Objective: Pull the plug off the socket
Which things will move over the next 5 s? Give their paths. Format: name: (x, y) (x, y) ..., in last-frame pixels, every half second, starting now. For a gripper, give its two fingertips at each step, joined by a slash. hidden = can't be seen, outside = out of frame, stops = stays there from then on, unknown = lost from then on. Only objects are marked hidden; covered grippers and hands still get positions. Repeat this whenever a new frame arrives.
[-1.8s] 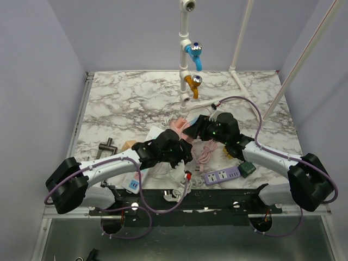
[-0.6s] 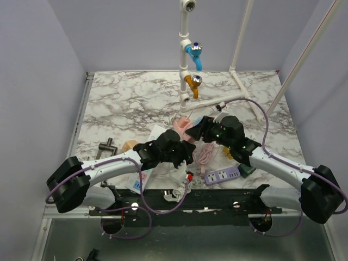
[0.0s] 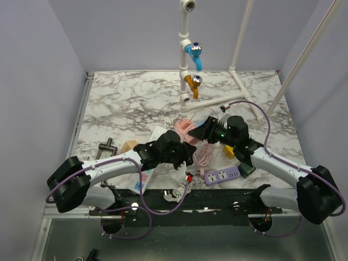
pink cube socket: (189, 129) (192, 127) (195, 125) (198, 122) (204, 130) (205, 137) (203, 149) (200, 159) (198, 156) (196, 150) (189, 143)
light blue plug: (201, 124) (203, 122) (206, 119) (208, 117) (216, 123) (216, 130) (212, 139) (208, 148) (206, 144) (205, 138) (199, 132)
white power strip with coloured sockets: (148, 160) (145, 162) (142, 164) (139, 165) stops
robot's left gripper: (193, 150)/(190, 153) (192, 151)/(189, 154) (192, 151)/(188, 154) (183, 156)/(180, 160) (187, 144)/(177, 161) (181, 124)/(181, 146) (184, 108)/(190, 132) (190, 126)/(191, 150) (192, 137)/(191, 160) (189, 140)/(189, 162) (190, 141)/(190, 162)
robot's right gripper: (191, 131)/(198, 133) (190, 132)/(197, 133) (190, 131)/(199, 132) (197, 122)/(207, 123) (202, 130)/(211, 130) (203, 138)/(212, 137) (200, 147)/(208, 145) (200, 162)/(204, 157) (195, 159)/(199, 154) (195, 154)/(197, 144) (188, 151)/(190, 140)

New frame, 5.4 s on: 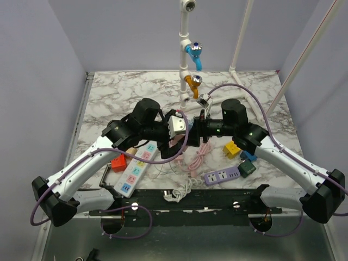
pink cube socket: (181, 137) (182, 136) (185, 126) (185, 127) (185, 129) (185, 132) (186, 141) (197, 149) stops
light blue plug: (190, 127) (190, 124) (194, 116) (195, 116) (195, 119) (194, 121) (191, 128) hidden hidden hidden hidden
robot's left gripper: (179, 131)/(183, 153) (172, 129)/(177, 155) (184, 148)/(188, 169) (175, 133)/(186, 149) (181, 130)/(189, 148) (181, 129)/(190, 148) (175, 124)/(185, 143) (170, 122)/(179, 142) (168, 122)/(177, 143) stops
robot's right gripper: (180, 141)/(185, 135) (181, 136)/(189, 134) (182, 126)/(190, 125) (184, 126)/(192, 125) (183, 131)/(191, 130) (182, 132)/(189, 132) (181, 140)/(189, 138) (188, 147)/(198, 144) (187, 149)/(198, 144) (191, 154)/(204, 148) (187, 155)/(204, 149)

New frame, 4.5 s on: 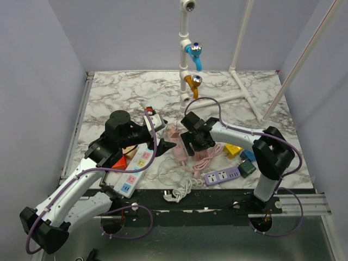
pink cube socket: (200, 151) (197, 151) hidden (190, 145) (188, 145) (183, 150) (180, 154) stops
light blue plug: hidden hidden hidden (183, 136) (179, 138) (173, 146) (169, 151) stops
robot's left gripper: (168, 123)/(176, 144) (168, 123)/(176, 144) (168, 124)/(176, 145) (168, 129)/(174, 151) (172, 135)/(169, 160) (175, 134)/(171, 158) (175, 142)/(169, 167) (176, 143)/(171, 163) (175, 146)/(171, 160) (174, 143)/(169, 164) (172, 151)/(171, 156)
robot's right gripper: (191, 154)/(206, 148) (187, 155)/(204, 149) (187, 152)/(202, 147) (186, 142)/(198, 137) (181, 154)/(187, 144) (179, 161)/(183, 146) (179, 160)/(184, 144) (175, 163)/(179, 146) stops

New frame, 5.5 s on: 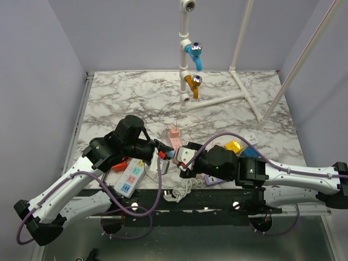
pink cube socket: (181, 156) hidden hidden hidden hidden (227, 132) (227, 132) (227, 132) hidden (228, 131) (228, 131)
light blue plug: (170, 153) (165, 154) hidden hidden hidden hidden hidden (131, 139) stops
robot's left gripper: (173, 151)/(171, 157) (168, 152)/(166, 158) (152, 137)/(153, 143) (133, 116)/(136, 120) (130, 131)/(133, 133) (124, 131)/(131, 137) (121, 123)/(135, 134) (120, 107)/(136, 121) (121, 118)/(137, 130) (115, 121)/(133, 133) (115, 121)/(132, 132)
robot's right gripper: (178, 163)/(182, 146) (188, 165)/(192, 149) (194, 153)/(203, 140) (219, 123)/(233, 124) (222, 127)/(234, 131) (221, 129)/(234, 134) (222, 123)/(239, 129) (218, 107)/(238, 112) (178, 137)/(197, 134) (170, 147)/(187, 142) (173, 146)/(181, 143)

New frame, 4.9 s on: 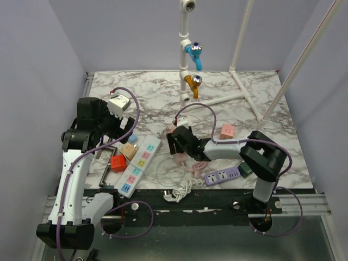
pink power strip with pink plug: (177, 145) (182, 141) (181, 131) (180, 130) (179, 132) (178, 132) (178, 132) (178, 132) (178, 135) (177, 138) (177, 141)
bundled pink cable: (206, 158) (212, 155) (215, 147) (215, 144) (214, 146) (210, 147) (209, 145) (207, 141) (206, 142) (205, 144) (202, 147)
robot's left gripper: (114, 120)/(132, 132) (125, 121)/(141, 134) (148, 124)/(159, 139) (161, 124)/(166, 141) (162, 123)/(166, 140) (164, 130)/(165, 137) (165, 130)/(166, 136) (167, 133)/(167, 139) (167, 134)/(167, 140) (166, 132)/(167, 138) (164, 133)/(165, 139)
robot's right gripper: (170, 146)/(182, 142) (179, 145)/(187, 141) (178, 136)/(186, 130) (178, 137)/(186, 130) (177, 139)/(184, 131) (176, 139)/(184, 131) (175, 138)/(183, 130) (174, 137)/(183, 130) (172, 144)/(186, 133) (171, 146)/(187, 132) (185, 161)/(196, 142)

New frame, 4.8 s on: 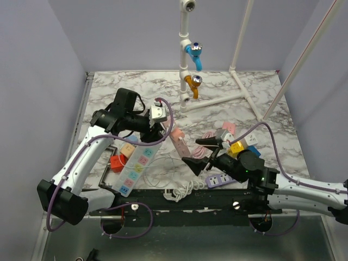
pink power strip with pink plug: (178, 140) (176, 142) (176, 142) (174, 141) (170, 135) (163, 129) (158, 121) (157, 117) (161, 127) (162, 142) (163, 142)
white power strip with coloured sockets: (138, 167) (136, 167) (136, 167) (136, 166) (135, 163) (136, 159) (137, 152) (136, 147) (134, 150) (134, 152) (137, 151)
bundled pink cable: (203, 146) (198, 150) (198, 150) (198, 150) (196, 151) (189, 148) (183, 143) (179, 140) (177, 143) (172, 156) (172, 158)
robot's left gripper: (165, 132)/(165, 139) (163, 135)/(163, 142) (163, 134)/(163, 141) (162, 131)/(163, 138) (158, 125)/(160, 131) (152, 117)/(154, 124) (148, 110)/(151, 116) (148, 101)/(152, 107) (152, 115)/(155, 122) (155, 131)/(155, 138) (155, 132)/(155, 140)
robot's right gripper: (182, 157)/(195, 140) (187, 138)/(200, 118) (186, 171)/(197, 158) (189, 192)/(189, 175) (191, 195)/(185, 176) (201, 201)/(197, 185) (209, 207)/(203, 192) (201, 207)/(197, 197) (201, 163)/(200, 139) (185, 130)/(198, 113) (199, 113)/(206, 111)

